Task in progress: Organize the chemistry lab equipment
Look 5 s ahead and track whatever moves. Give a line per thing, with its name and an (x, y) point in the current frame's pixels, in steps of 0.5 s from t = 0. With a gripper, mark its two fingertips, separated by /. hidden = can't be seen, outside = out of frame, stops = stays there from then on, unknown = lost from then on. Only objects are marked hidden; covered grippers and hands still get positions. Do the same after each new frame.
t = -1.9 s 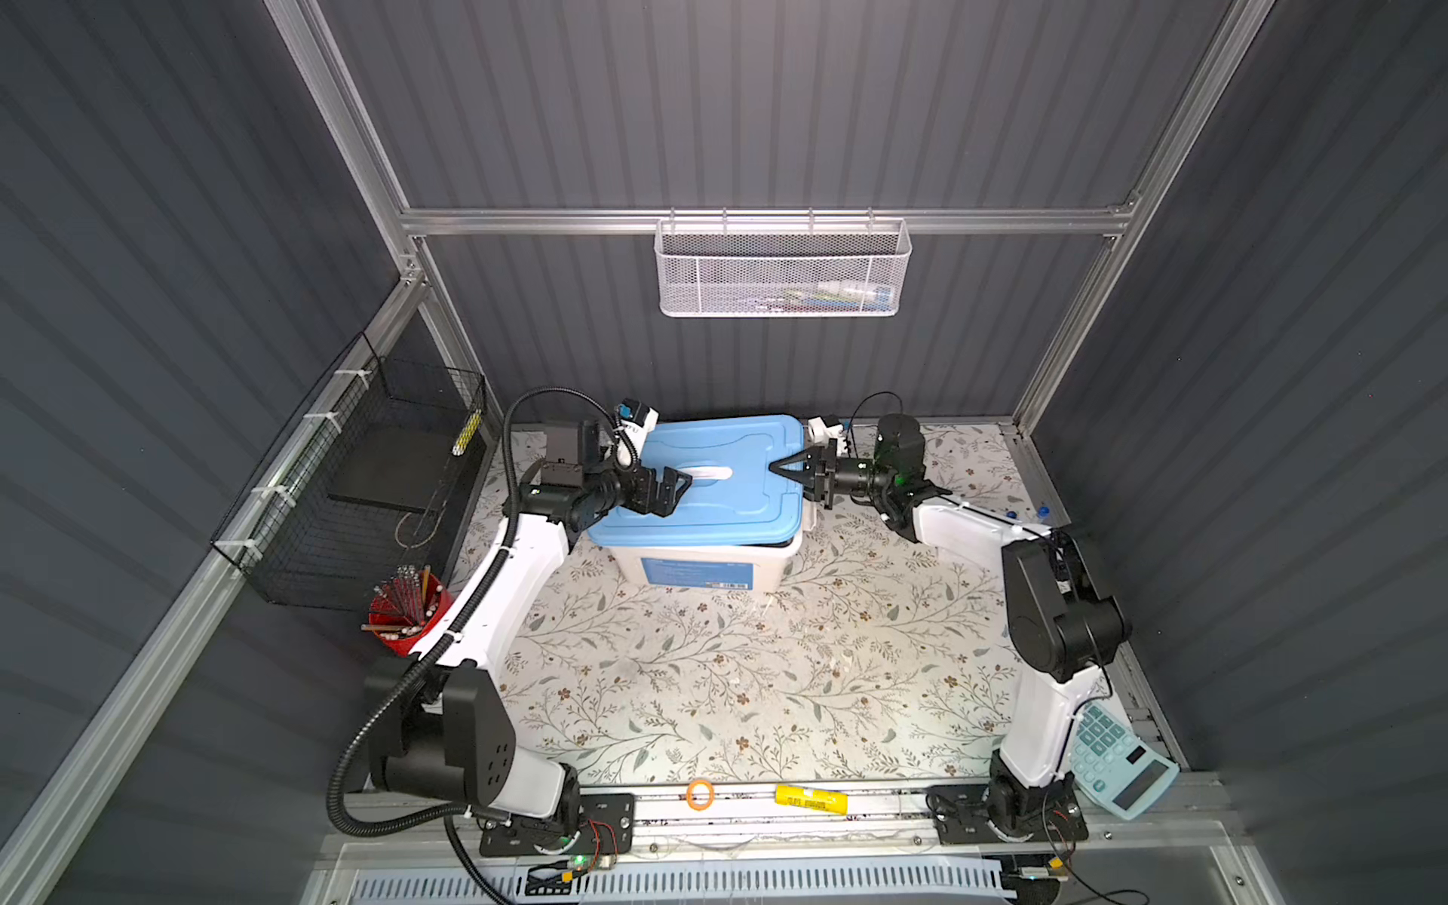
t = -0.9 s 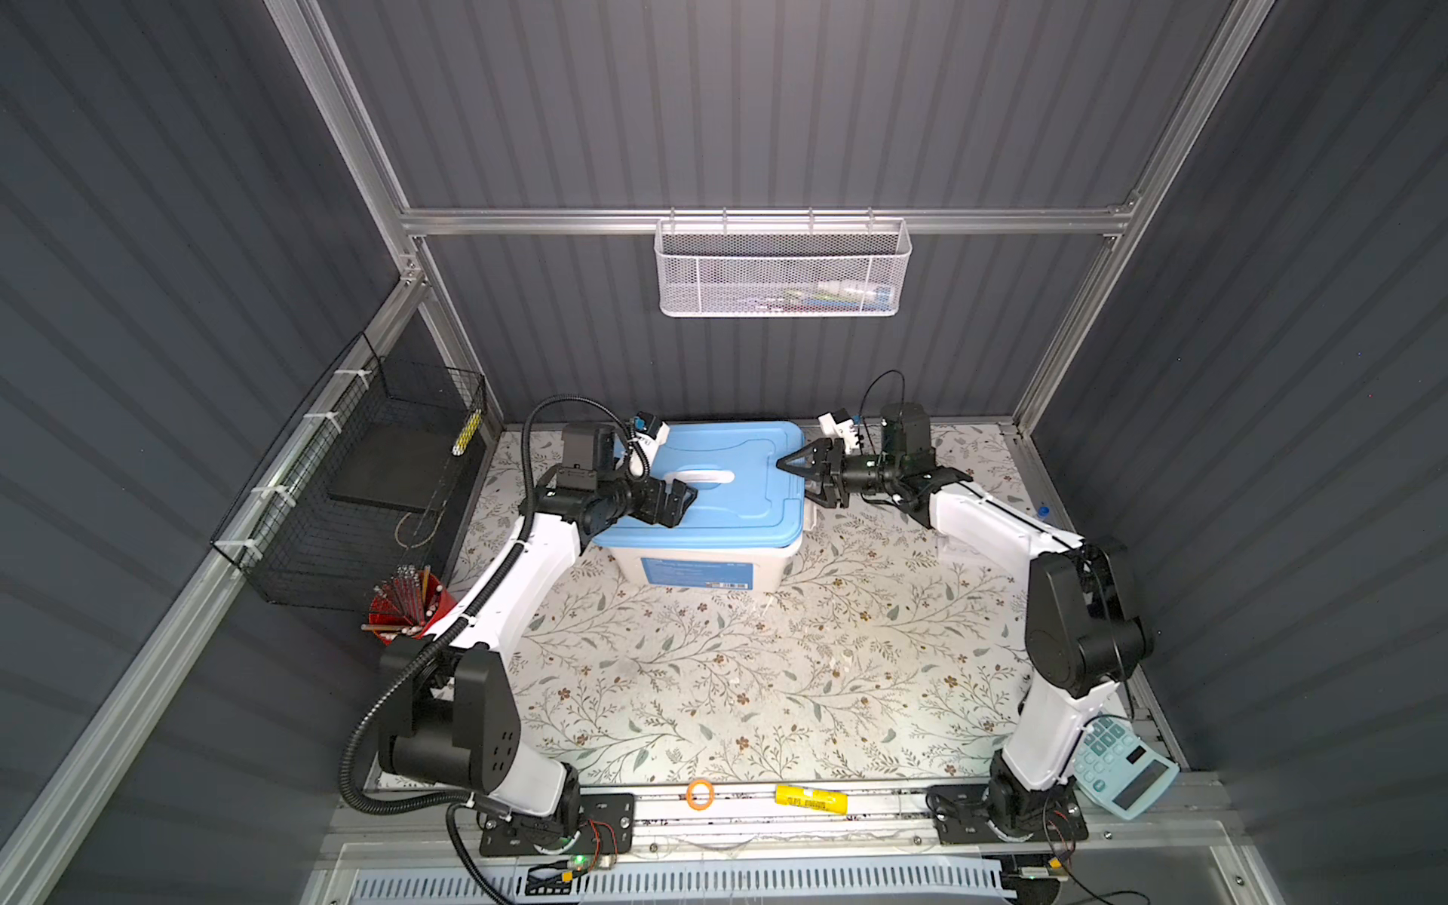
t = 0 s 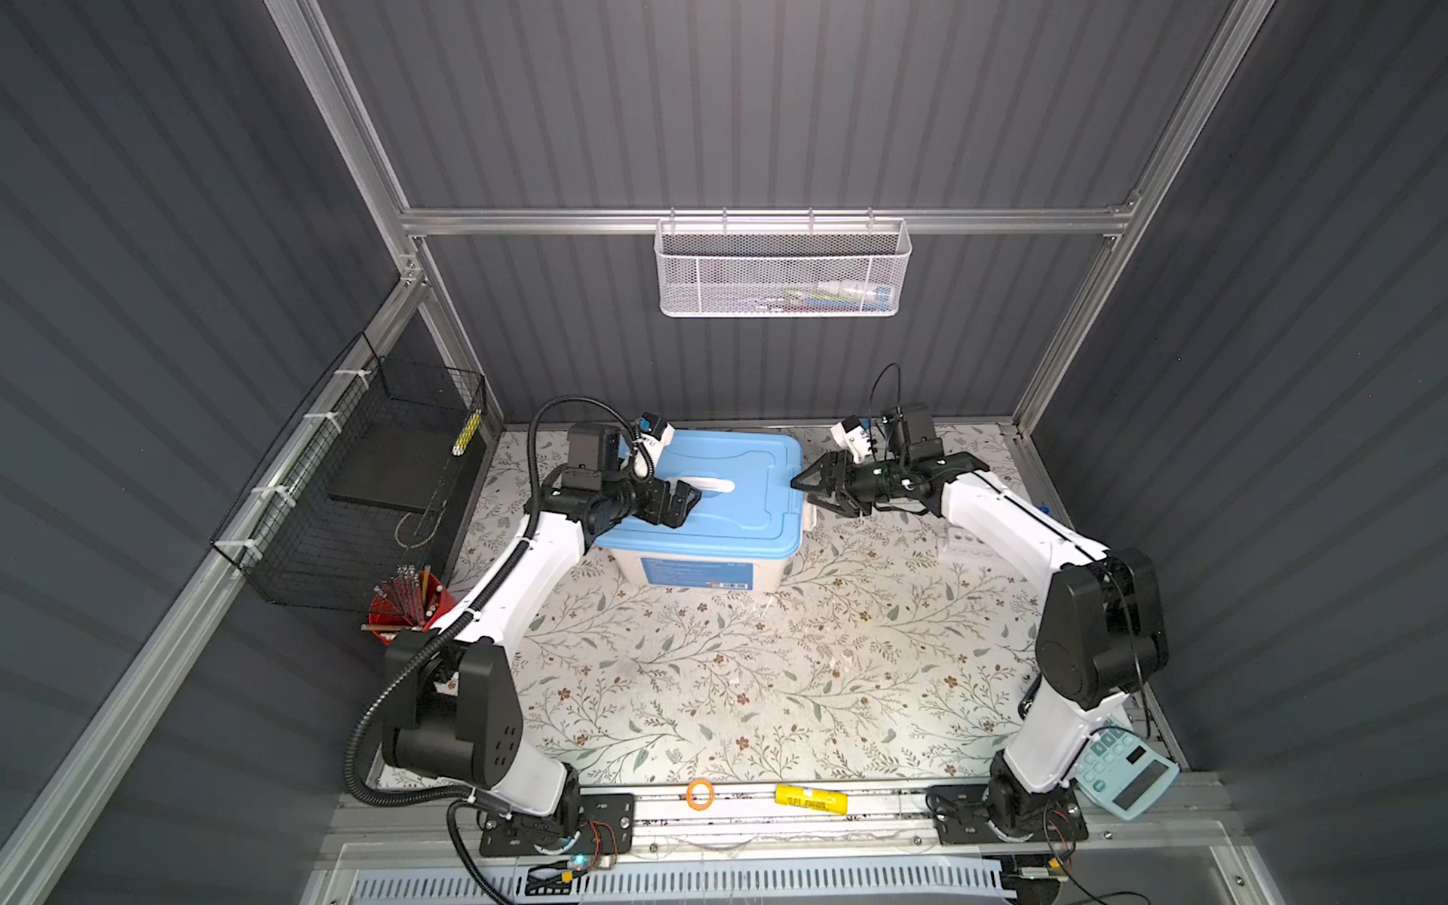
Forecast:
robot's left gripper: (652, 477)/(698, 494) (659, 476)/(704, 494) (663, 468)/(709, 486) (611, 428)/(667, 444) (619, 470)/(672, 490) (625, 477)/(676, 497) (637, 475)/(687, 496) (642, 473)/(691, 496) stops
robot's right gripper: (792, 484)/(807, 498) (804, 480)/(821, 494) (813, 476)/(831, 489) (817, 471)/(839, 484) (802, 489)/(834, 501) (792, 491)/(822, 502) (789, 497)/(812, 509) stops

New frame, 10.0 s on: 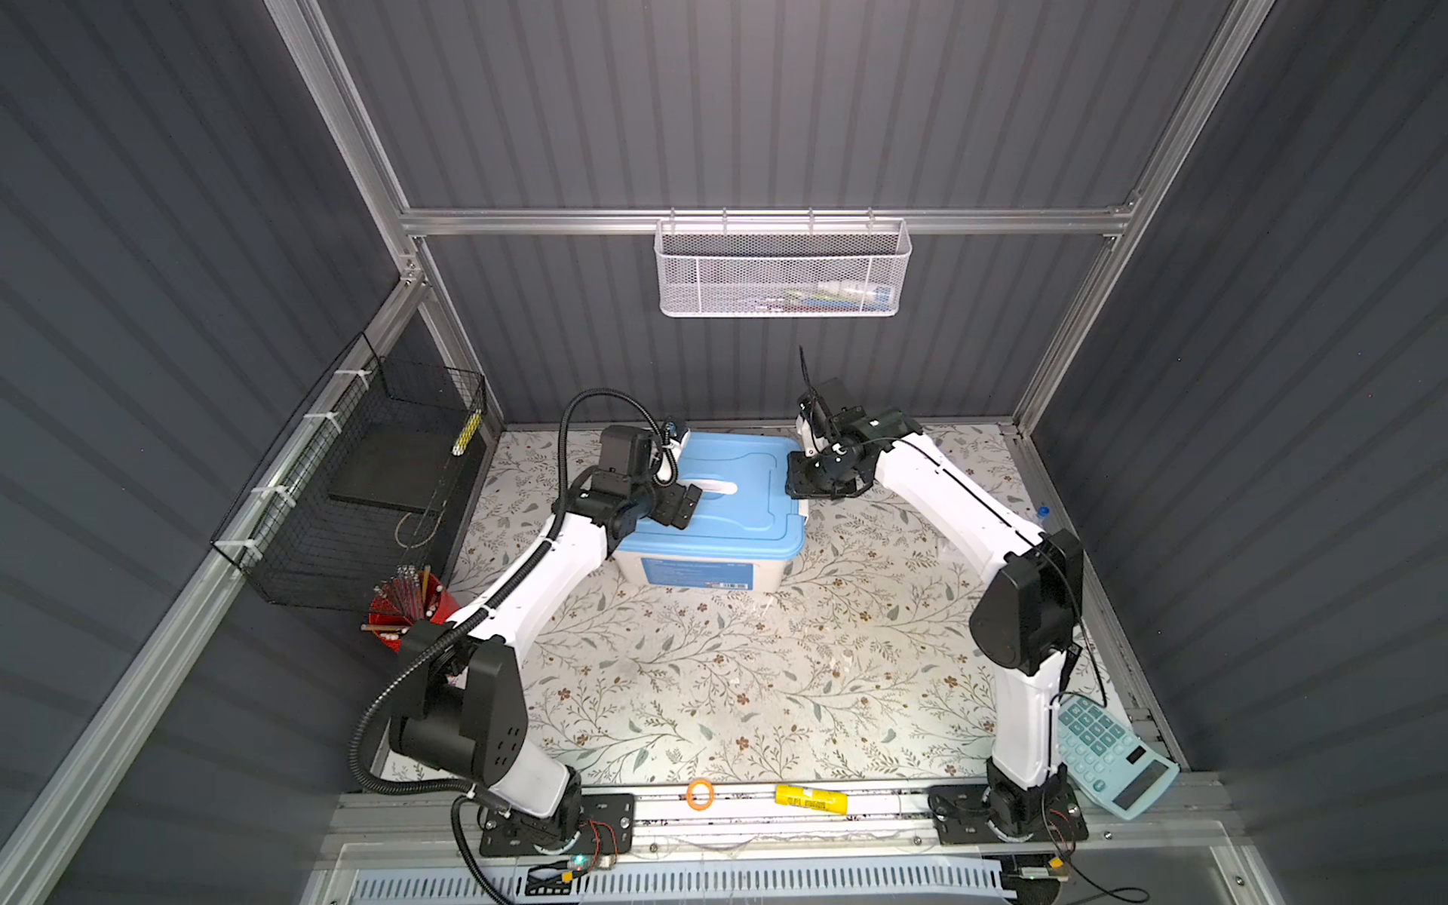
robot's left gripper: (647, 469)/(695, 494) (647, 469)/(695, 494) (647, 469)/(695, 494) (648, 470)/(696, 495) (650, 470)/(698, 496) (651, 471)/(698, 497) (651, 472)/(699, 497) (650, 474)/(698, 499) (647, 471)/(696, 497) (571, 442)/(629, 449) (549, 461)/(604, 457)
robot's right gripper: (786, 491)/(808, 492) (788, 494)/(809, 494) (789, 490)/(810, 490) (792, 492)/(811, 492) (792, 492)/(808, 493) (794, 492)/(806, 493) (792, 491)/(810, 492) (789, 491)/(812, 493) (792, 489)/(821, 490) (755, 480)/(781, 475) (737, 497)/(762, 487)

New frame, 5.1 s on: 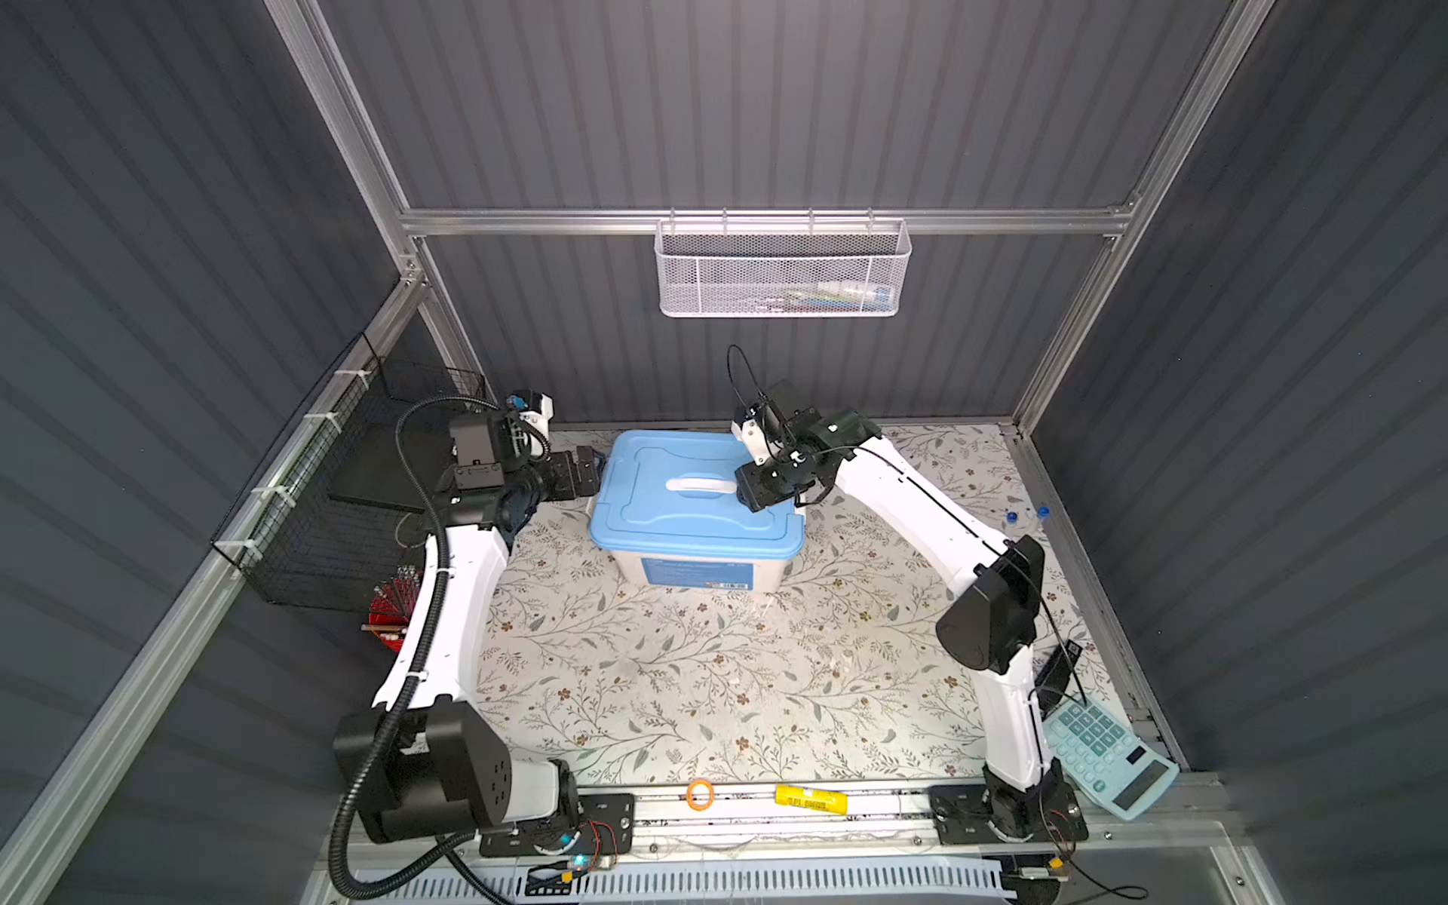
robot's left gripper: (547, 463)/(601, 458) (557, 476)/(606, 469) (569, 484)/(617, 478) (573, 489)/(620, 482) (573, 486)/(620, 480) (577, 491)/(623, 484) (578, 492)/(623, 485) (582, 498)/(626, 488) (588, 504)/(627, 491) (598, 513)/(633, 498) (602, 512)/(633, 497)
robot's right gripper: (738, 499)/(764, 489) (758, 518)/(784, 508) (761, 520)/(788, 510) (753, 521)/(779, 512) (751, 542)/(777, 532) (765, 540)/(792, 531) (776, 532)/(803, 523) (769, 513)/(796, 502) (746, 507)/(775, 495) stops

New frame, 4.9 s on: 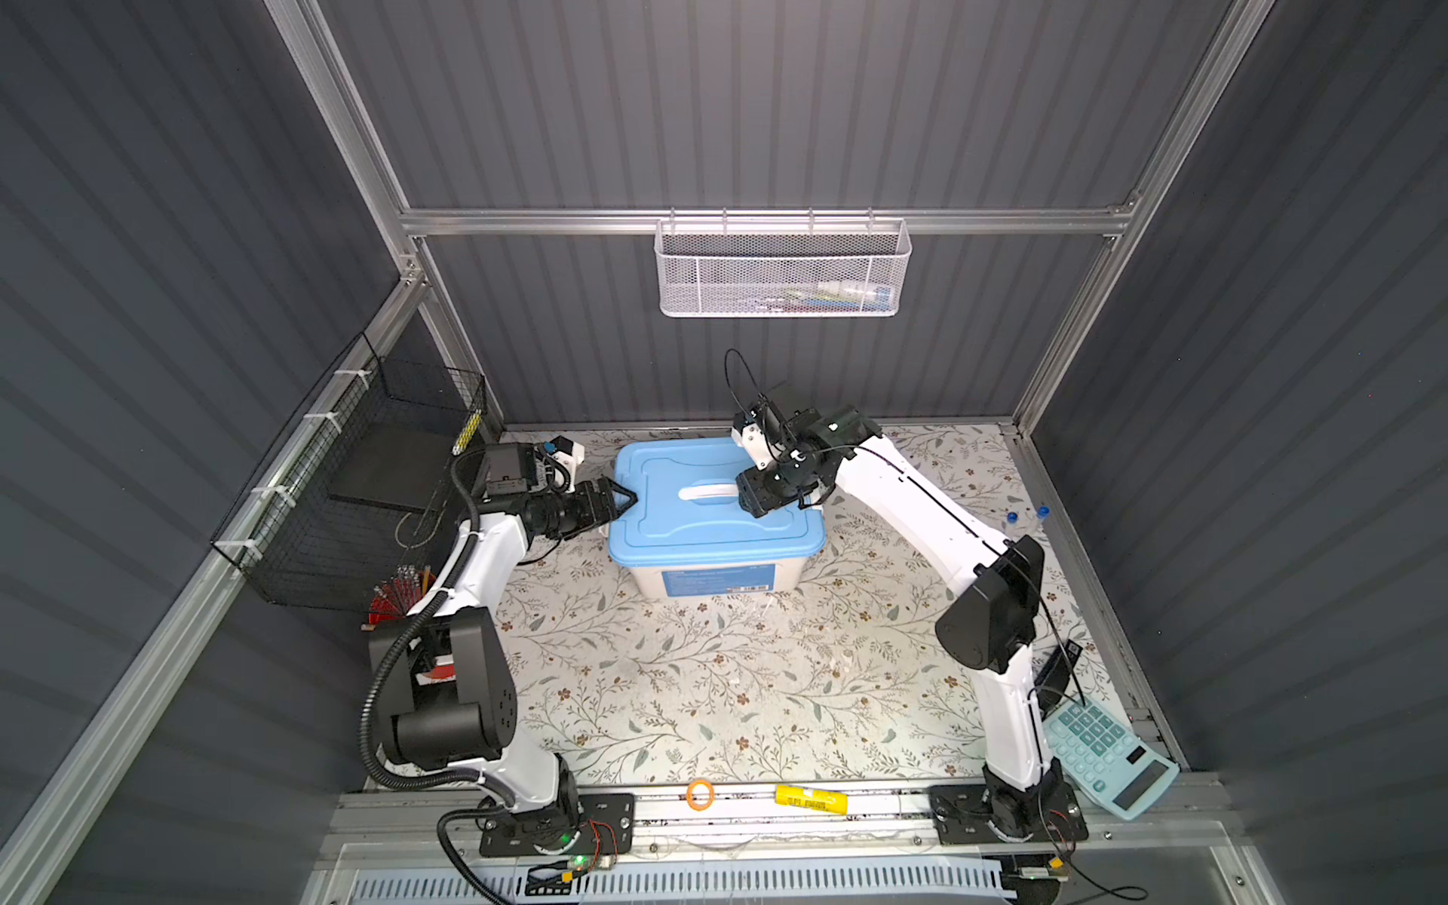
robot's left gripper: (601, 512)/(633, 497) (603, 508)/(628, 496) (602, 503)/(623, 493) (580, 492)/(619, 480) (578, 503)/(621, 489) (589, 509)/(628, 496) (605, 514)/(639, 499) (614, 516)/(640, 503) (611, 511)/(630, 501) stops

